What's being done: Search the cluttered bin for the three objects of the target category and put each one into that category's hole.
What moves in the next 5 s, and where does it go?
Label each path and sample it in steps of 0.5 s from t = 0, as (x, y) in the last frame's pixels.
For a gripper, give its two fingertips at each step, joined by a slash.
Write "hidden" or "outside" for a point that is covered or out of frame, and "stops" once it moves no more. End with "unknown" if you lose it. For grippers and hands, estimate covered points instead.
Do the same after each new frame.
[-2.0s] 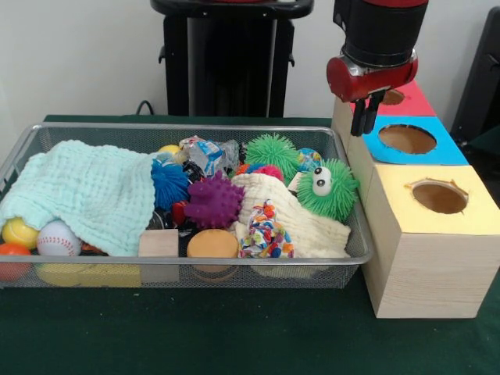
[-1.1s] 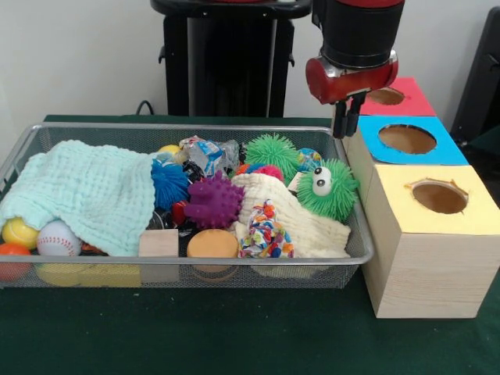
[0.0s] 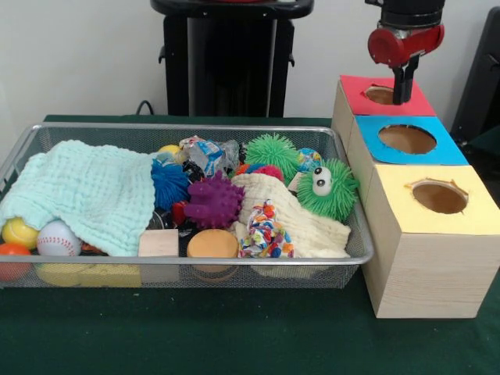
robot gripper: (398, 103)/(406, 101) (373, 89)/(381, 87) (346, 95)/(355, 93) (281, 99)/(292, 98) (256, 134)/(268, 132) (251, 172)/(263, 168) (237, 161)/(245, 155) (252, 159)/(254, 153) (274, 176)/(277, 168) (275, 180)/(278, 172) (253, 185)/(256, 175)

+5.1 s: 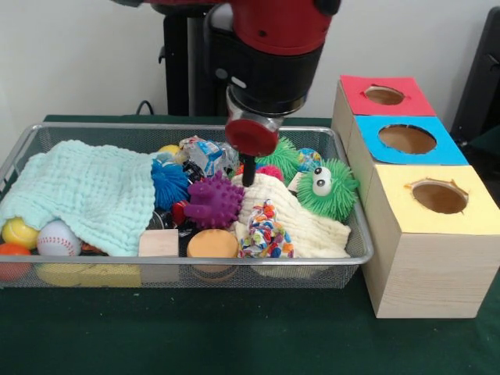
robot gripper: (248, 186)/(251, 175) (208, 177)/(227, 146) (217, 170)/(230, 141) (227, 172)/(238, 143) (194, 162)/(209, 134) (156, 137)/(177, 113) (166, 134)/(185, 110) (198, 155)/(215, 131) (209, 162)/(221, 138) (215, 165)/(221, 141) (208, 163)/(211, 140)

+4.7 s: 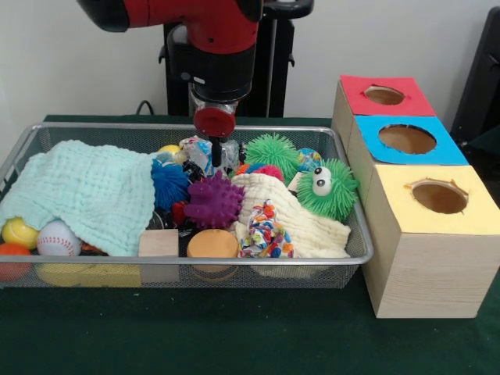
crushed plastic bottle with blue label: (210, 157) (210, 157) (210, 158) (207, 160) (205, 161) (205, 161) (214, 148) (261, 128) (324, 112) (392, 100) (450, 100)
robot gripper: (216, 166)/(219, 141) (202, 162)/(206, 139) (197, 166)/(202, 144) (194, 175)/(200, 153) (193, 177)/(200, 156) (194, 174)/(200, 159) (205, 160)/(211, 145) (252, 142)/(258, 123) (314, 130)/(319, 107) (382, 121)/(385, 95) (446, 119)/(446, 93)

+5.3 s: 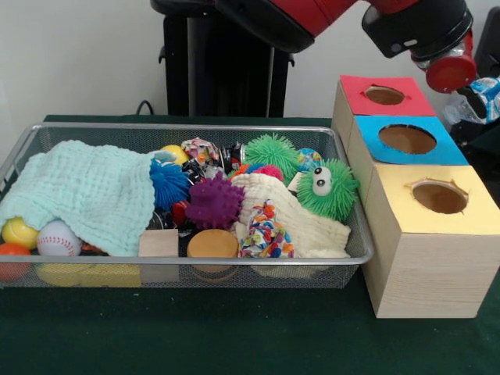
crushed plastic bottle with blue label: (484, 100) (474, 102) (470, 107) (459, 112) (450, 117) (440, 123) (434, 126) (428, 129) (424, 130) (423, 130) (418, 133)
robot gripper: (484, 117)/(482, 92) (471, 122)/(471, 96) (465, 128)/(465, 102) (453, 133)/(454, 107) (443, 137)/(445, 111) (433, 143)/(436, 118) (428, 146)/(431, 121) (423, 151)/(426, 126) (418, 153)/(422, 128) (416, 152)/(420, 123) (410, 146)/(414, 116)

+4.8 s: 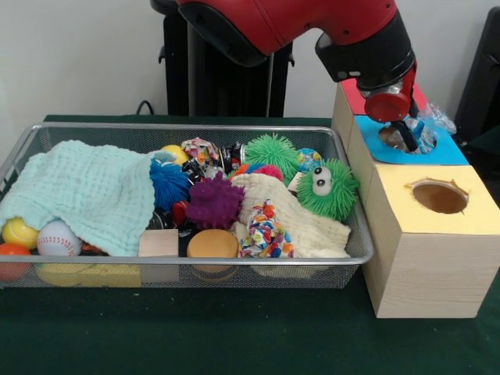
robot gripper: (413, 150)/(416, 117) (404, 140)/(409, 115) (394, 131)/(398, 107) (372, 131)/(376, 106) (342, 140)/(349, 117) (301, 161)/(312, 136) (241, 196)/(259, 167) (193, 239)/(214, 207) (160, 284)/(183, 246) (130, 259)/(153, 222) (48, 178)/(80, 148)

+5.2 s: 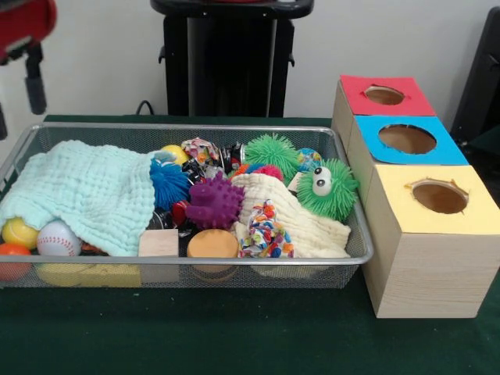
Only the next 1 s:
robot gripper: (2, 138)/(39, 113) (2, 158)/(25, 135) (50, 185)/(77, 160)

